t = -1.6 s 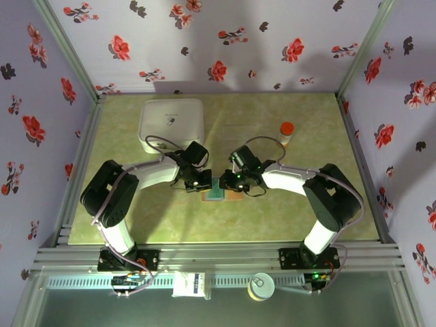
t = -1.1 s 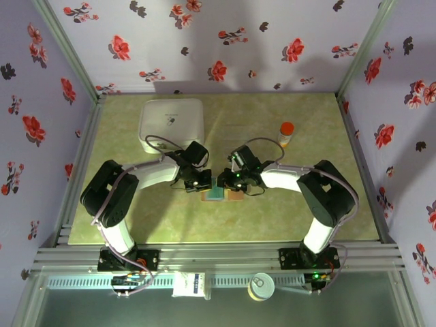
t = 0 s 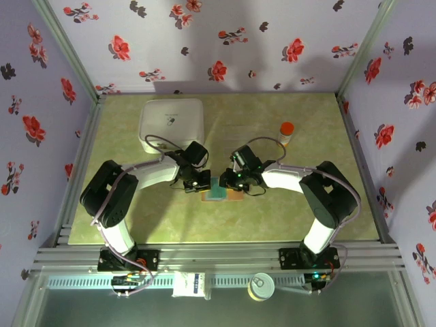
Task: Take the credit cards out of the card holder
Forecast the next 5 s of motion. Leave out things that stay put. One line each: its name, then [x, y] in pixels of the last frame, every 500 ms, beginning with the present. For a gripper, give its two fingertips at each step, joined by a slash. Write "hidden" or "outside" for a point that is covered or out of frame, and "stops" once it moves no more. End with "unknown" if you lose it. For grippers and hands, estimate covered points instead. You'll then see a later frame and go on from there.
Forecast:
teal credit card: [218, 188] [219, 188] [219, 188] [219, 188] [219, 188] [219, 188] [225, 187] [234, 174] [238, 156] [237, 144] [237, 146]
robot's left gripper: [208, 189]/[208, 189] [208, 189]/[208, 189] [211, 185]/[211, 185] [215, 187]/[215, 187] [214, 187]/[214, 187] [214, 187]/[214, 187] [214, 187]/[214, 187] [212, 181]/[212, 181] [201, 170]/[201, 170] [197, 170]/[197, 170] [195, 172]/[195, 172]
robot's right gripper: [221, 184]/[225, 185] [223, 185]/[228, 186] [228, 184]/[233, 185] [226, 184]/[231, 186] [224, 186]/[228, 188] [224, 185]/[226, 186] [231, 183]/[232, 184] [236, 175]/[236, 175] [241, 154]/[241, 154] [235, 141]/[235, 141] [236, 143]/[236, 143]

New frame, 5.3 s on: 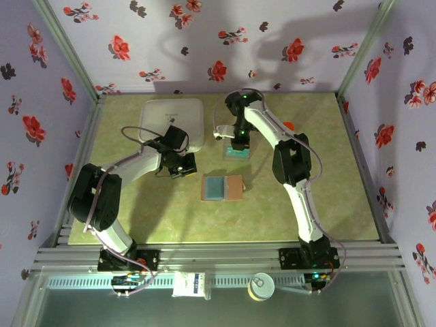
robot's left gripper: [194, 172]/[194, 172] [194, 172]/[194, 172] [195, 172]/[195, 172] [197, 173]/[197, 173] [198, 180]/[198, 180] [202, 182]/[202, 182] [205, 187]/[205, 187] [204, 187]/[204, 187] [202, 188]/[202, 188] [204, 182]/[204, 182] [209, 181]/[213, 179]
robot's right gripper: [237, 150]/[237, 150] [236, 157]/[236, 157] [237, 153]/[238, 148] [238, 144]/[243, 140] [227, 161]/[232, 160] [214, 176]/[220, 178] [214, 184]/[220, 186] [217, 187]/[221, 188] [221, 188]/[223, 188] [223, 189]/[225, 190] [223, 190]/[225, 191]

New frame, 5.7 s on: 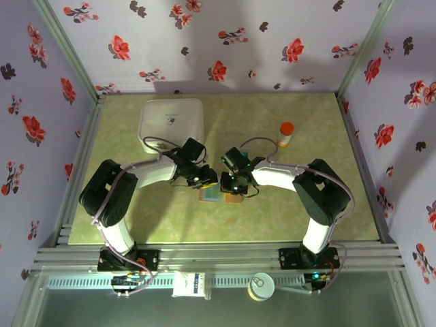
robot's left gripper: [212, 185]/[216, 183] [212, 187]/[217, 185] [218, 183]/[222, 182] [228, 183]/[234, 181] [227, 182]/[236, 179] [207, 179]/[212, 176] [202, 189]/[208, 187] [204, 190]/[210, 188] [206, 186]/[209, 184] [206, 189]/[208, 188] [206, 189]/[208, 188]
robot's right gripper: [223, 190]/[225, 191] [224, 191]/[225, 191] [227, 185]/[231, 186] [244, 178]/[250, 179] [243, 179]/[250, 181] [227, 178]/[234, 180] [218, 179]/[224, 180] [216, 180]/[222, 181] [214, 182]/[220, 184] [216, 185]/[221, 186] [218, 186]/[223, 188]

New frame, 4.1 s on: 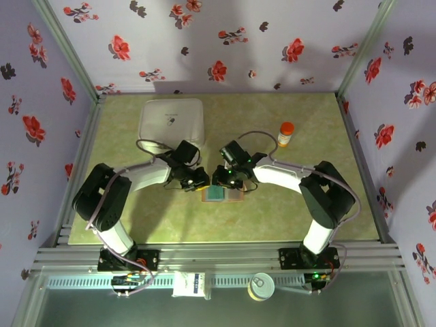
robot's right gripper: [215, 183]/[220, 184] [217, 185]/[222, 186] [219, 186]/[224, 187] [224, 184]/[229, 186] [221, 183]/[226, 184] [219, 181]/[223, 183] [219, 182]/[223, 184] [221, 182]/[225, 184] [223, 183]/[227, 185] stops

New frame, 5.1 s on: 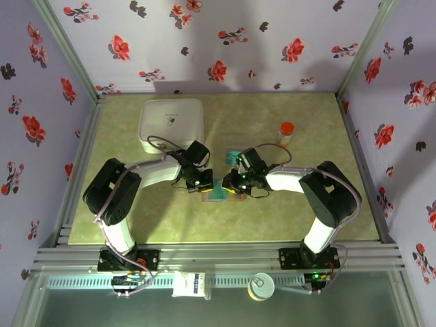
teal credit card: [219, 189] [219, 189] [224, 188] [230, 187] [232, 177] [237, 162] [239, 152] [238, 149] [237, 154] stops
robot's left gripper: [211, 189]/[211, 189] [211, 189]/[211, 189] [211, 189]/[211, 189] [212, 189]/[212, 189] [210, 183]/[210, 183] [203, 181]/[203, 181] [200, 181]/[200, 181] [195, 181]/[195, 181] stops
robot's right gripper: [223, 186]/[227, 188] [223, 186]/[224, 187] [227, 184]/[228, 184] [235, 183]/[235, 183] [235, 173]/[235, 173] [238, 159]/[238, 159] [238, 151]/[238, 151] [237, 148]/[237, 147] [236, 153]/[237, 151] [237, 152]/[238, 150] [231, 156]/[232, 153]

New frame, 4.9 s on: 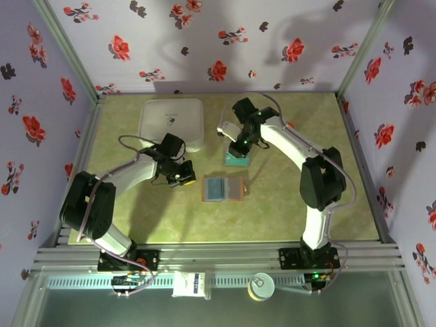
robot's left gripper: [194, 180]/[194, 180] [197, 181]/[197, 181] [200, 181]/[200, 181] [202, 184]/[202, 183] [207, 186]/[207, 186] [204, 190]/[204, 190] [204, 190]/[204, 190] [203, 190]/[203, 190] [201, 190]/[201, 190] [207, 183]/[211, 182] [211, 186]/[215, 184]
robot's right gripper: [233, 154]/[234, 152] [222, 165]/[224, 162] [221, 166]/[225, 165] [217, 176]/[221, 177] [215, 184]/[219, 186] [215, 187]/[220, 189] [216, 189]/[220, 191] [220, 190]/[224, 191] stops

